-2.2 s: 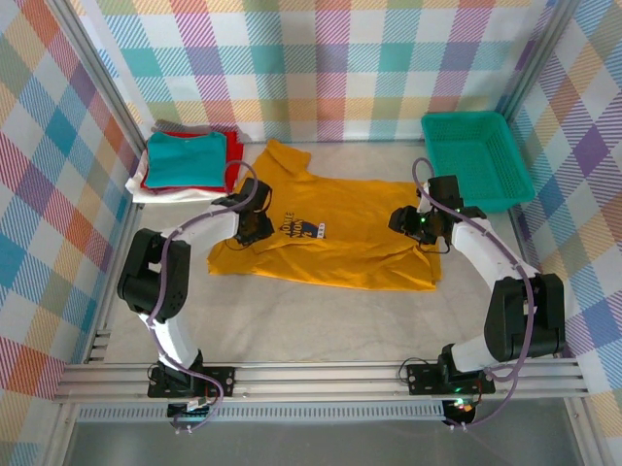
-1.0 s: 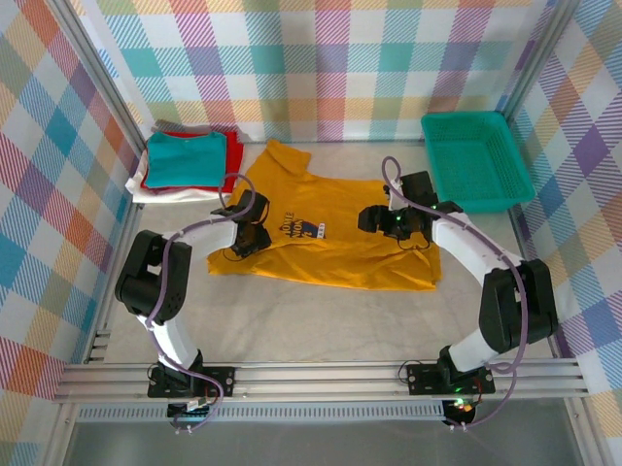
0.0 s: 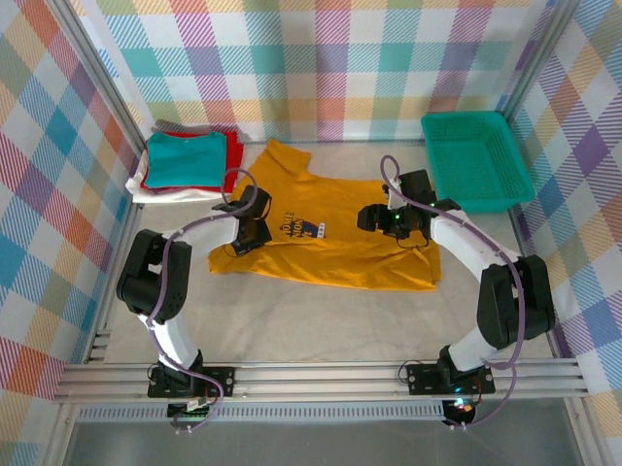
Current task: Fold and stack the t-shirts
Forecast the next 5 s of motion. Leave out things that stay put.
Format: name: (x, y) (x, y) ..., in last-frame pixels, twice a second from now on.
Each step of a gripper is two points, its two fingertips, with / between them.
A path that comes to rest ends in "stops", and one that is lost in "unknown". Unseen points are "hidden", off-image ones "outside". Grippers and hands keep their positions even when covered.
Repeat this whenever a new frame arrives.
robot's left gripper: (257, 236)/(257, 236) (262, 224)/(263, 224) (263, 228)/(263, 228) (273, 204)/(273, 204) (257, 199)/(276, 197) (212, 259)/(228, 253) (213, 261)/(222, 255) (211, 262)/(220, 255) (211, 270)/(220, 264) (210, 274)/(219, 267) (206, 280)/(216, 272)
robot's right gripper: (362, 221)/(382, 225) (362, 221)/(382, 225) (362, 222)/(382, 226) (363, 223)/(383, 226) (372, 222)/(393, 226) (417, 244)/(436, 254) (424, 265)/(433, 271) (447, 269)/(455, 276) (417, 268)/(424, 273) (442, 271)/(443, 271) (441, 289)/(447, 297)

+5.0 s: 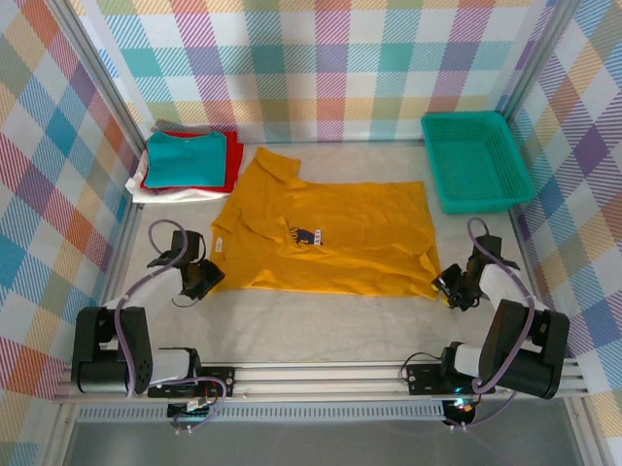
orange t-shirt: (318, 234) (318, 234) (318, 238) (320, 248) (320, 248) (320, 248) (320, 248) (320, 248) (317, 243) (311, 236) (306, 231)
robot's left gripper: (206, 280)/(216, 273) (206, 252)/(217, 245) (213, 282)/(223, 274) (205, 291)/(215, 283) (251, 215)/(266, 211) (257, 150)/(275, 144) (257, 158)/(275, 152) (271, 154)/(273, 153) (264, 137)/(265, 137) (236, 123)/(236, 123) (242, 127)/(242, 127)
robot's right gripper: (441, 288)/(448, 297) (406, 266)/(410, 268) (403, 269)/(407, 271) (407, 281)/(414, 285) (372, 223)/(385, 226) (370, 197)/(385, 201) (365, 212)/(379, 216) (399, 200)/(413, 207) (409, 190)/(425, 195) (402, 180)/(421, 185) (387, 180)/(403, 185)

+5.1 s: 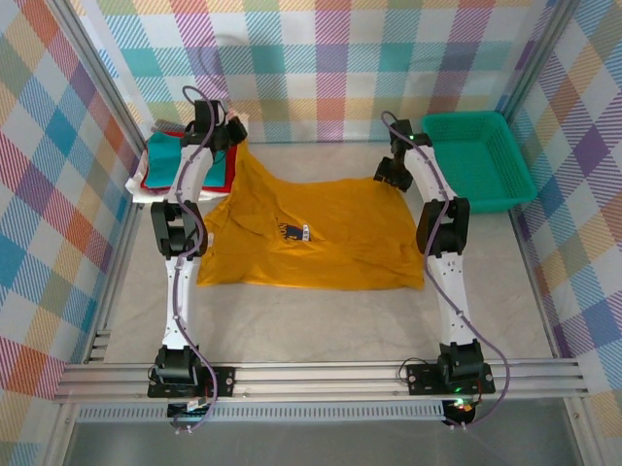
orange t-shirt: (305, 230) (305, 229) (305, 228) (305, 228) (305, 227) (309, 225) (315, 221) (321, 219) (322, 226) (323, 234) (323, 236)
robot's left gripper: (242, 125)/(243, 125) (245, 122)/(245, 122) (245, 123)/(245, 122) (245, 123)/(245, 123) (246, 123)/(246, 123) (244, 128)/(244, 128) (243, 122)/(243, 122) (247, 136)/(247, 136) (234, 165)/(234, 165) (238, 197)/(242, 197) (242, 206)/(257, 206)
robot's right gripper: (386, 180)/(401, 185) (388, 178)/(397, 181) (388, 170)/(400, 173) (392, 171)/(408, 176) (394, 168)/(394, 168) (410, 156)/(410, 156) (416, 149)/(417, 150) (420, 154)/(421, 154) (425, 167)/(425, 167) (423, 189)/(431, 194) (405, 200)/(417, 206)

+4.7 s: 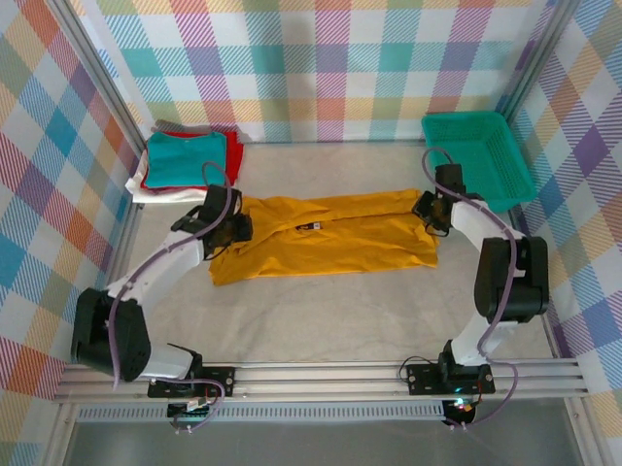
robot's left gripper: (234, 220)/(245, 219) (250, 201)/(265, 202) (253, 209)/(253, 209) (254, 231)/(255, 231) (264, 200)/(273, 199) (251, 231)/(263, 228) (268, 233)/(268, 233) (277, 245)/(291, 243) (233, 234)/(248, 228) (240, 242)/(245, 240) (239, 225)/(239, 225)
robot's right gripper: (425, 208)/(436, 215) (384, 199)/(397, 204) (383, 199)/(397, 205) (383, 201)/(397, 206) (382, 200)/(398, 206) (380, 205)/(395, 210) stops

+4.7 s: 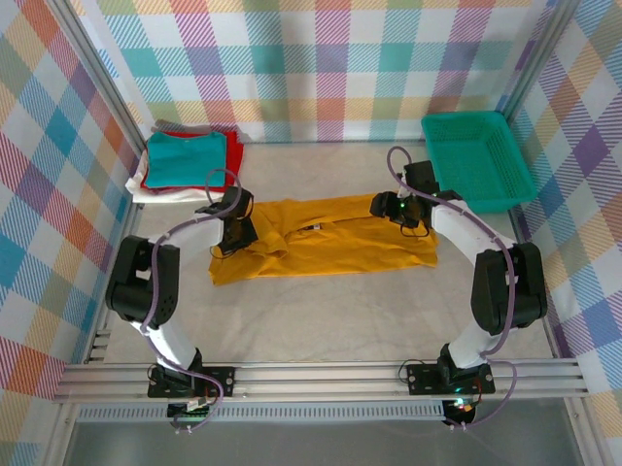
orange t-shirt: (323, 236) (323, 237) (323, 238) (323, 238) (324, 238) (329, 241) (333, 243) (336, 245) (336, 244) (324, 241) (305, 238)
robot's left gripper: (242, 235)/(243, 235) (238, 226)/(238, 226) (228, 254)/(229, 253) (222, 225)/(230, 221) (240, 231)/(246, 229) (252, 200)/(258, 197) (299, 164)/(304, 162) (280, 163)/(288, 161) (281, 179)/(286, 177) (307, 159)/(309, 159) (293, 154)/(303, 149)
robot's right gripper: (378, 207)/(397, 212) (378, 207)/(397, 213) (379, 206)/(398, 211) (383, 201)/(398, 204) (387, 201)/(391, 201) (392, 242)/(398, 242) (339, 279)/(347, 279) (360, 216)/(370, 217) (360, 227)/(367, 227) (343, 242)/(349, 245) (330, 241)/(338, 244)

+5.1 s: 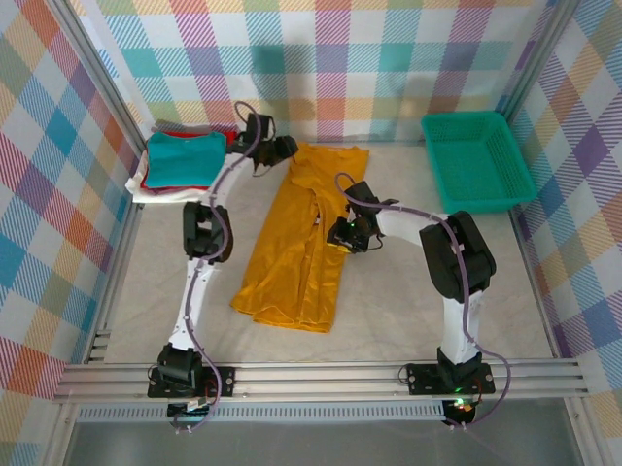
orange t-shirt: (305, 238) (305, 238) (317, 235) (330, 231) stops
robot's left gripper: (284, 147)/(295, 142) (277, 177)/(288, 175) (292, 244)/(301, 244) (295, 265)/(302, 265) (295, 269)/(302, 269) (296, 275)/(302, 275) (296, 275)/(302, 275) (297, 274)/(302, 273) (289, 275)/(296, 274) (280, 287)/(298, 284) (283, 298)/(301, 295)
robot's right gripper: (333, 241)/(341, 245) (332, 243)/(338, 244) (350, 241)/(354, 242) (371, 232)/(380, 234) (368, 282)/(378, 286) (366, 286)/(377, 291) (362, 293)/(368, 296) (355, 287)/(356, 287) (341, 294)/(351, 293) (370, 284)/(383, 288) (367, 290)/(380, 297)

